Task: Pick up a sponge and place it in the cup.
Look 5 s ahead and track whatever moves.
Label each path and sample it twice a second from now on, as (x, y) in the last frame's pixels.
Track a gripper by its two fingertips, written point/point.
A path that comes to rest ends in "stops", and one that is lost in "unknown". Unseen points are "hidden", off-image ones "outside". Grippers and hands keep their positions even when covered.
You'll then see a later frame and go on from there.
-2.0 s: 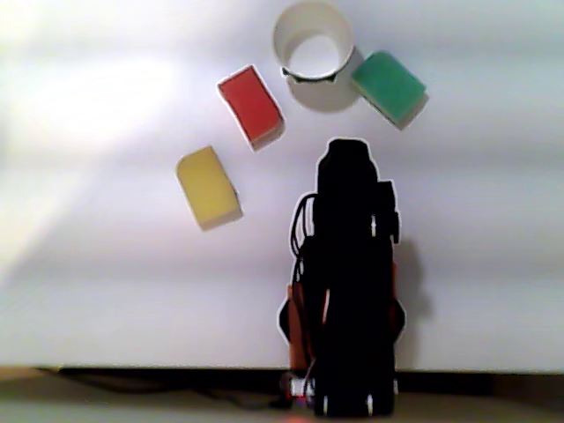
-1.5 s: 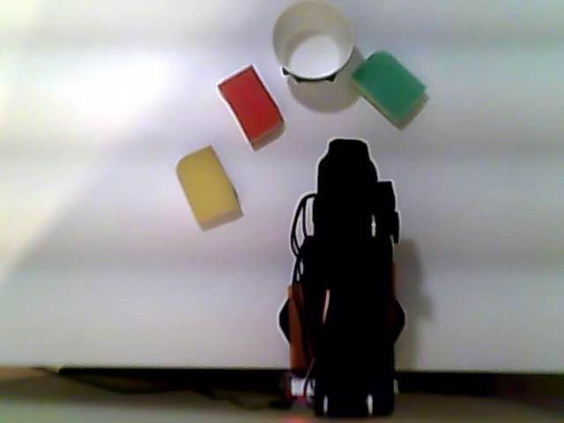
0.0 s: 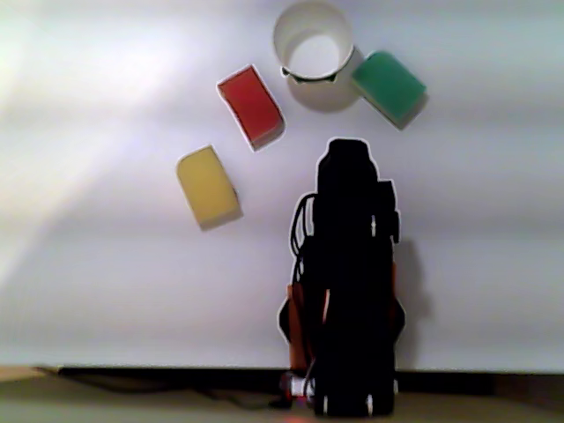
black robot gripper: (343, 181)/(354, 181) (343, 181)/(354, 181) (343, 181)/(354, 181) (343, 181)/(354, 181) (343, 181)/(354, 181) (343, 181)/(354, 181) (343, 181)/(354, 181) (343, 181)/(354, 181) (342, 181)/(354, 181) (340, 181)/(351, 181) (328, 201)/(339, 199)

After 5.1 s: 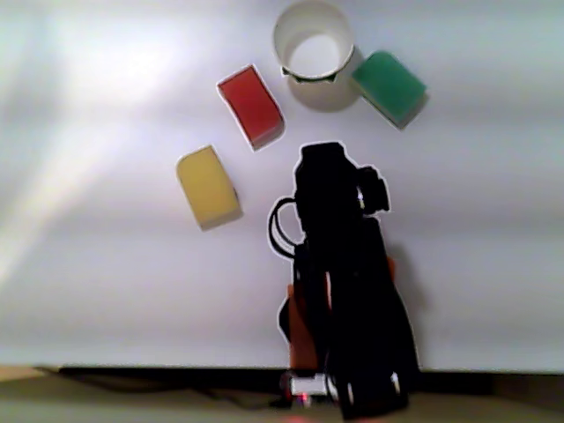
red sponge: (251, 106) (251, 106) hidden hidden (251, 106) hidden hidden (248, 56) (258, 46) (274, 30) (274, 38)
white paper cup: (313, 42) (313, 42) (313, 42) (313, 42) (313, 42) (313, 42) (313, 42) (313, 42) (317, 42) (324, 42) (332, 41)
black robot gripper: (325, 205)/(337, 204) (287, 174)/(300, 170) (255, 137)/(269, 130) (253, 115)/(271, 106) (242, 94)/(264, 85) (233, 88)/(256, 78) (233, 77)/(256, 67) (233, 65)/(256, 57) (237, 56)/(260, 49) (245, 49)/(267, 43) (257, 46)/(280, 40)

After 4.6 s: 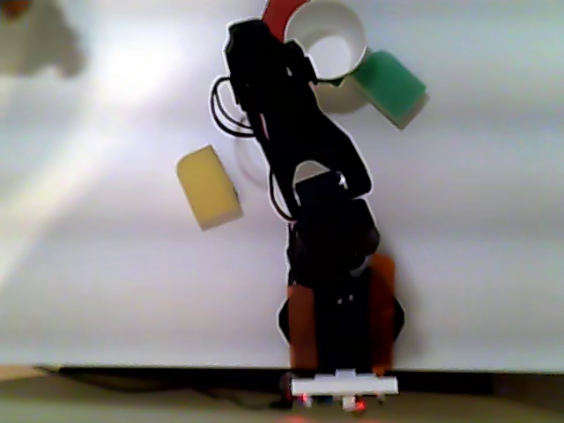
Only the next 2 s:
red sponge: (278, 27) (273, 41) (270, 45) (261, 27) (265, 56)
white paper cup: (325, 42) (333, 40) (344, 35) stops
black robot gripper: (247, 48)/(269, 41) (259, 45)/(283, 39) (262, 47)/(285, 41) (253, 31)/(276, 25) (259, 62)/(282, 55)

